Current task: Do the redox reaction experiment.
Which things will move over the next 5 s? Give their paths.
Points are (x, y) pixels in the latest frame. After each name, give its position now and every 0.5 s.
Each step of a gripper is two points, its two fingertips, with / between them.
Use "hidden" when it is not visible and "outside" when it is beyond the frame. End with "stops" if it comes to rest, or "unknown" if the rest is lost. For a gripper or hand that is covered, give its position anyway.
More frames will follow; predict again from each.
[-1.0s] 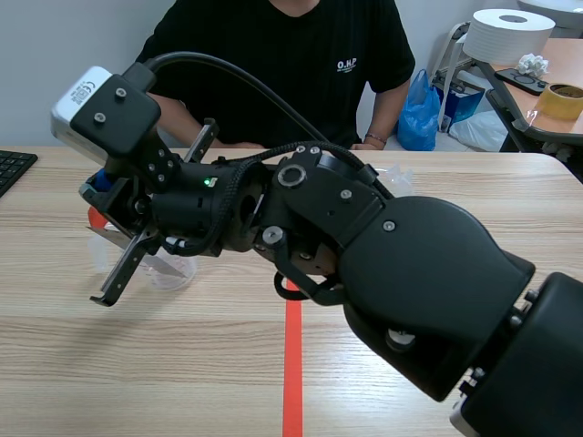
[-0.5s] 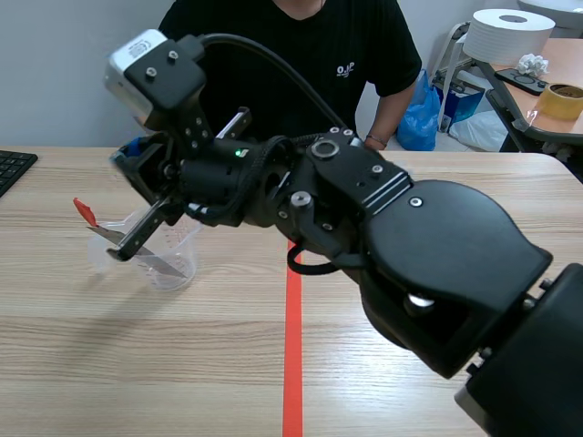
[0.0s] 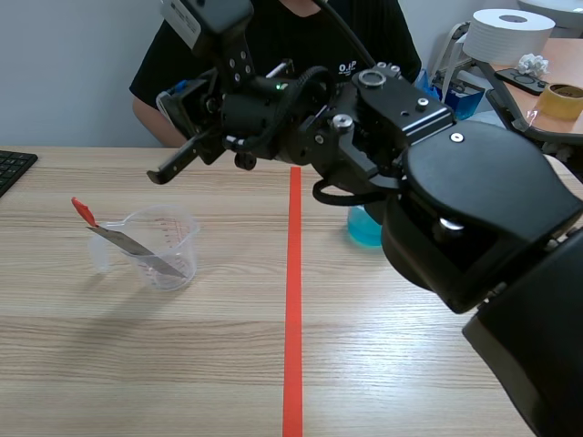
metal strip with red clip: (131, 245) (131, 245) (131, 245) (131, 245) (131, 245) (131, 245) (131, 245) (131, 245) (131, 245) (136, 242) (143, 237)
robot's right gripper: (164, 101)/(164, 100) outside outside outside outside (52, 52)/outside (197, 273)/(270, 183) (169, 261)/(242, 189) (85, 256)/(158, 182) (60, 211)/(136, 142) (99, 194)/(129, 166)

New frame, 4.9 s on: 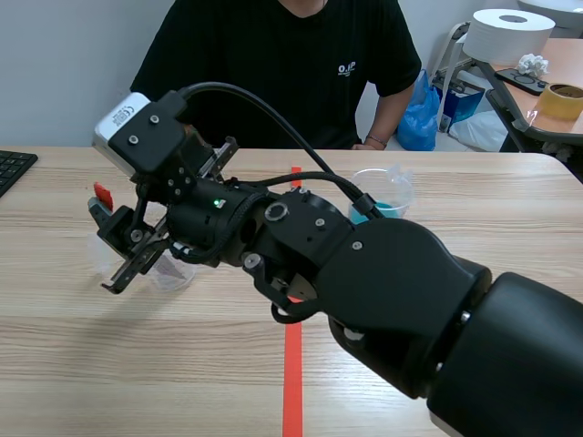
metal strip with red clip: (142, 239) (148, 230) (154, 222) (156, 198) (155, 145) (217, 111) (289, 100) (347, 98) (404, 96) (406, 106) (400, 109)
robot's right gripper: (92, 197)/(132, 160) (117, 184)/(119, 182) (134, 173)/(136, 172) (134, 140)/(136, 139) (123, 82)/(125, 80) (166, 14)/(169, 13) (325, 16)/(326, 14) (387, 3)/(389, 1) (409, 22)/(411, 21) (421, 40)/(423, 39) (408, 34)/(410, 33)

